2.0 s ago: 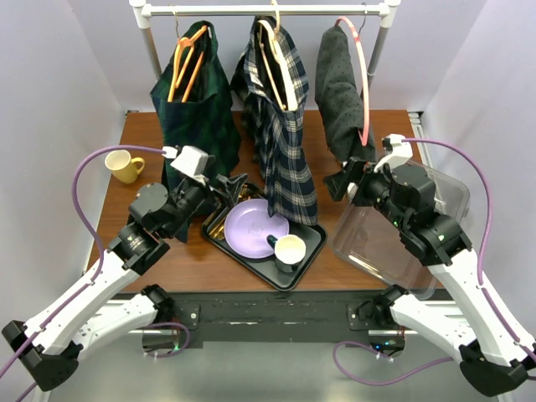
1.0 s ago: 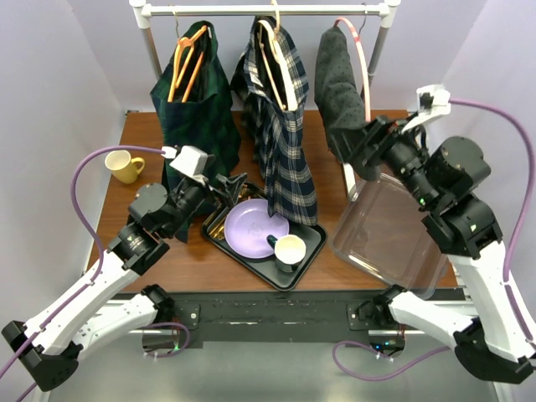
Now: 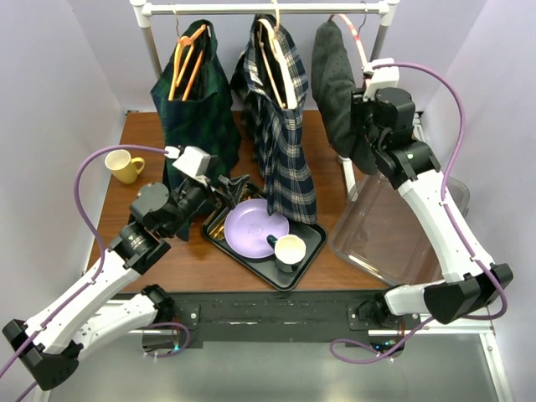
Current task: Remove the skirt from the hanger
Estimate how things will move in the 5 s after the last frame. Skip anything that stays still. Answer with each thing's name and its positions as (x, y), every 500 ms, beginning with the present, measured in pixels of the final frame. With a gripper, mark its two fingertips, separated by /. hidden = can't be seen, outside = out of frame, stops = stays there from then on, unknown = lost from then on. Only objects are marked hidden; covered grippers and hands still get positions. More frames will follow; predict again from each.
gray dotted skirt: (341, 98) (352, 107) (347, 106) (346, 98) (356, 117) (366, 137) (361, 104) (325, 111) (258, 184) (251, 197) (257, 206)
pink hanger: (356, 69) (362, 77) (361, 75) (363, 66) (372, 83) (381, 100) (404, 67) (382, 68) (270, 134) (255, 154) (260, 161)
robot's left gripper: (218, 157)/(247, 175) (219, 158)/(249, 175) (220, 158)/(249, 176) (220, 158)/(249, 176) (220, 158)/(250, 176) (221, 153)/(248, 173) (215, 95)/(242, 120) (184, 88)/(218, 117) (149, 106)/(182, 157) (228, 114)/(245, 155) (230, 120)/(244, 163)
robot's right gripper: (356, 109)/(372, 107) (366, 102)/(369, 102) (367, 101)/(371, 101) (368, 97)/(371, 96) (371, 101)/(374, 100) (387, 132)/(390, 132) (409, 121)/(413, 120) (388, 124)/(391, 121) (324, 177)/(324, 174) (328, 198)/(327, 194) (328, 203)/(327, 200)

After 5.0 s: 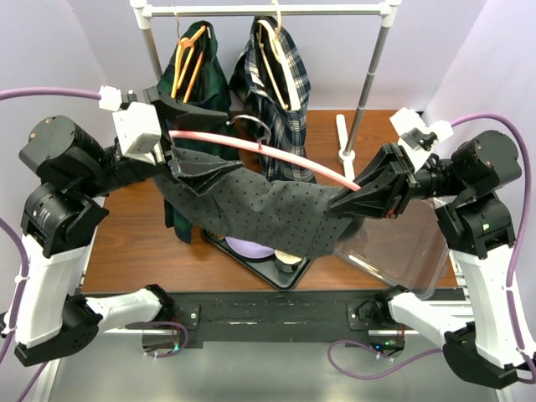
gray dotted skirt: (257, 206) (243, 217) (245, 200) (246, 220) (245, 226) (232, 223) (203, 260) stops
pink hanger: (260, 161) (248, 171) (249, 168) (247, 180) (243, 179) (241, 187) (219, 240) stops
robot's left gripper: (230, 120)/(244, 163) (211, 146)/(226, 195) (171, 144)/(192, 188) (227, 168)/(228, 172) (227, 164)/(233, 189) (232, 157)/(240, 174) (225, 164)/(225, 164) (193, 153)/(224, 176) (132, 150)/(169, 168) (129, 154)/(167, 170) (131, 154)/(169, 169)
robot's right gripper: (328, 203)/(327, 200) (319, 197)/(318, 194) (317, 199)/(316, 195) (320, 204)/(319, 201) (315, 198)/(313, 195) (312, 186)/(310, 168) (315, 173)/(319, 158) (291, 173)/(299, 165) (242, 219)/(250, 210) (253, 238)/(259, 229) (256, 236)/(256, 235)

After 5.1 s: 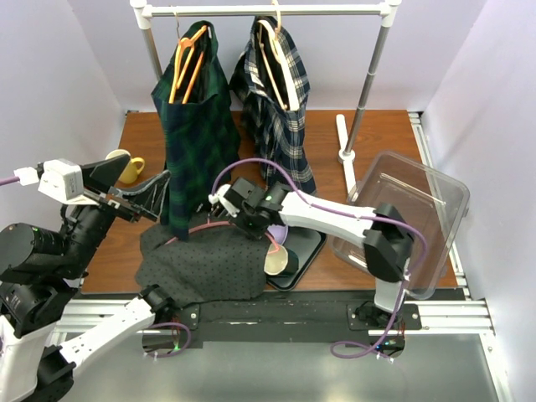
gray dotted skirt: (203, 261) (211, 253) (223, 248) (219, 259) (214, 268) (216, 272) (214, 258) (210, 229) (217, 215) (225, 202) (246, 188)
pink hanger: (216, 238) (218, 215) (232, 206) (227, 214) (221, 220) (220, 224) (215, 219) (196, 202) (195, 190) (191, 182) (179, 182)
dark green mug with cream interior: (280, 260) (289, 254) (297, 252) stops
robot's left gripper: (131, 154)/(170, 169) (147, 148)/(186, 161) (174, 140)/(210, 158) (203, 156)/(230, 181) (229, 181)/(236, 192) (246, 196)/(247, 198) (238, 191)/(240, 194) (208, 161)/(210, 163) (205, 151)/(208, 152) (177, 143)/(180, 144) (163, 145)/(166, 146)
robot's right gripper: (255, 231)/(256, 230) (268, 205)/(269, 204) (294, 193)/(295, 192) (290, 199)/(290, 198) (284, 196)/(285, 195) (286, 195)/(286, 193) (270, 202)/(287, 170) (265, 208)/(285, 183) (225, 208)/(233, 203) (260, 185)/(261, 184) (302, 152)/(302, 152)

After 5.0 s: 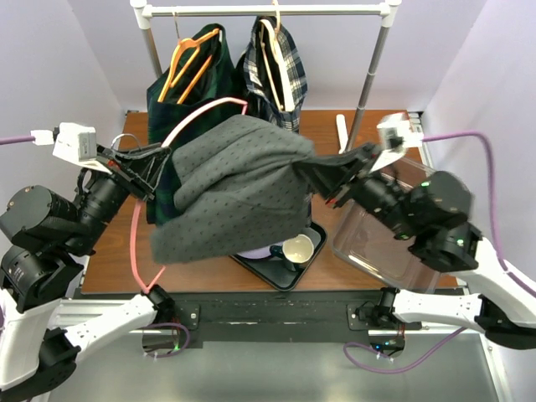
gray dotted skirt: (237, 191) (411, 129) (371, 145) (421, 175) (391, 192) (396, 198) (417, 209) (398, 219) stops
pink hanger: (180, 181) (157, 196) (152, 194) (152, 193) (154, 191) (157, 184) (153, 185) (155, 188) (179, 208) (212, 227) (229, 210)
robot's left gripper: (164, 144)/(167, 145) (151, 158)/(155, 159) (147, 158)/(150, 159) (144, 156)/(148, 158) (146, 155)/(149, 156) (151, 147)/(154, 149) (144, 149)/(147, 150) (148, 151)/(151, 153) (183, 175)/(185, 178) (229, 205)/(230, 208) (255, 195)/(255, 199)
robot's right gripper: (297, 157)/(297, 157) (431, 42)/(432, 42) (400, 99)/(400, 99) (432, 120)/(432, 120) (386, 177)/(386, 176) (436, 179)/(436, 179) (401, 187)/(401, 187) (371, 199)/(387, 205) (352, 149)/(385, 146) (316, 206)/(319, 172) (305, 217)/(304, 211)

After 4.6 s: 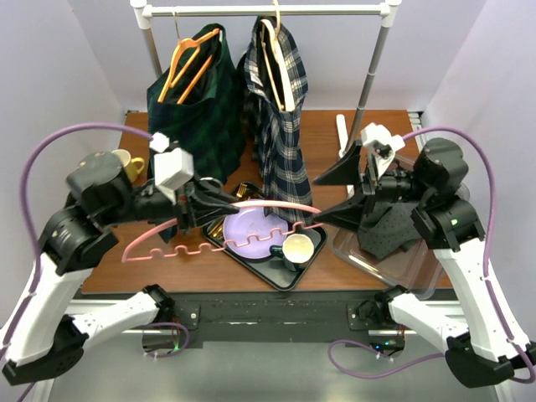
pink hanger: (219, 224) (232, 205) (252, 170) (310, 80) (400, 69) (381, 82) (354, 85) (342, 75) (346, 61) (335, 68) (337, 72)
robot's left gripper: (239, 202)/(240, 206) (256, 195)/(256, 198) (221, 148)/(239, 189) (146, 141)/(178, 177) (167, 143)/(200, 172) (187, 140)/(222, 162) (196, 166)/(228, 186) (199, 168)/(230, 190) (199, 168)/(230, 190) (201, 167)/(232, 188) (234, 110)/(264, 123)
robot's right gripper: (313, 216)/(312, 183) (306, 214)/(306, 212) (311, 193)/(312, 190) (371, 115)/(373, 113) (426, 116)/(430, 115) (411, 141)/(415, 140) (374, 114)/(378, 112) (366, 103)/(369, 102) (372, 88)/(375, 86) (355, 101)/(381, 95) (355, 121)/(390, 112)

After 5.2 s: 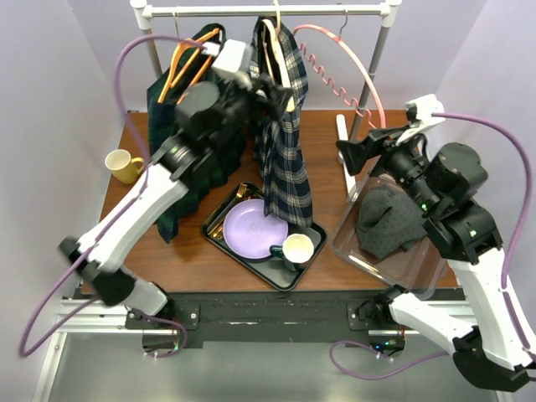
pink hanger: (342, 72) (340, 67) (343, 67) (338, 71) (332, 71) (328, 69) (327, 71) (326, 70) (330, 71) (333, 72) (332, 76)
navy and white plaid skirt: (279, 124) (279, 122) (281, 118) (283, 118) (283, 116) (283, 113) (274, 118) (263, 129) (253, 135) (250, 137) (249, 136)
cream hanger: (278, 61) (277, 60) (281, 55) (288, 55) (291, 51) (291, 48) (283, 52) (268, 64) (254, 70) (248, 72) (245, 71)
robot's left gripper: (263, 80)/(291, 89) (285, 78)/(304, 81) (288, 74)/(296, 76) (293, 76)/(298, 77) (295, 75)/(299, 75) (295, 62)/(299, 63) (280, 63)/(284, 64) (260, 76)/(263, 77) (242, 85)/(246, 85) (238, 92)/(242, 91) (234, 89)/(237, 89)
robot's right gripper: (338, 140)/(367, 130) (328, 150)/(356, 138) (332, 150)/(359, 138) (331, 149)/(359, 137) (330, 150)/(358, 138) (330, 150)/(358, 138) (326, 153)/(352, 139) (303, 154)/(324, 140) (250, 175)/(270, 159) (198, 188)/(228, 167) (222, 166)/(222, 166)

